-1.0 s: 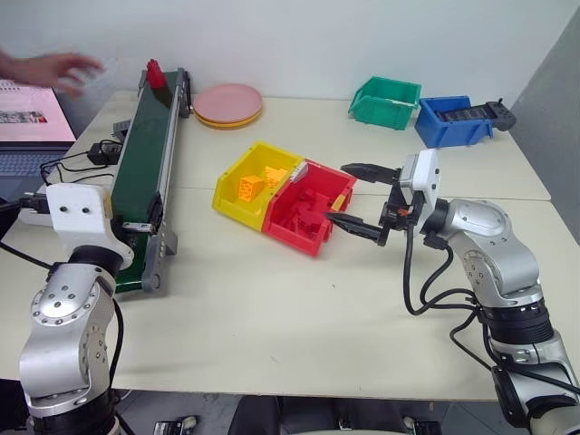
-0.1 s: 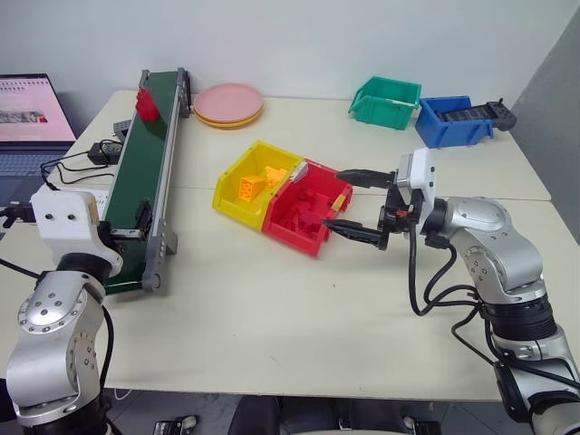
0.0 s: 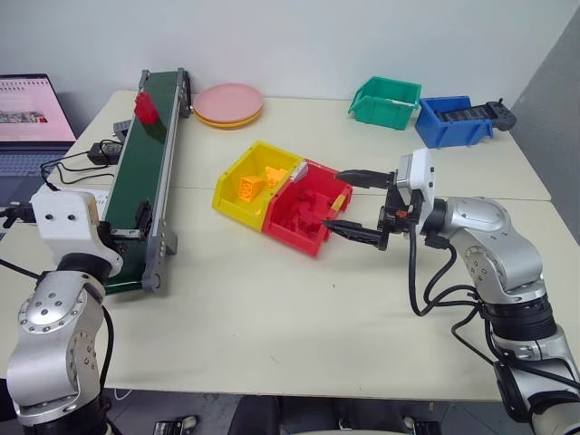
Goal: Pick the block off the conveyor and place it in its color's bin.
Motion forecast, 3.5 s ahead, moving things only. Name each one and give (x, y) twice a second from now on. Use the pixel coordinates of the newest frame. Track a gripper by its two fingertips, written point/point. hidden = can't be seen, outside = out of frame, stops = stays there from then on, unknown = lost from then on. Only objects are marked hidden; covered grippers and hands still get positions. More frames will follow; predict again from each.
red toy block: (146, 109) (139, 130) (132, 157) (124, 188) (120, 218) (167, 180) (292, 184) (297, 198)
left gripper: (91, 207)/(147, 200) (92, 204)/(147, 200) (92, 203)/(146, 200) (92, 204)/(144, 203) (110, 215)/(140, 211) (164, 177)/(193, 171) (302, 176)/(317, 188) (304, 170)/(324, 201)
right gripper: (334, 175)/(322, 222) (331, 174)/(319, 222) (331, 179)/(320, 227) (330, 184)/(322, 232) (329, 185)/(321, 234) (336, 179)/(326, 228) (385, 220)/(370, 268) (389, 219)/(370, 267)

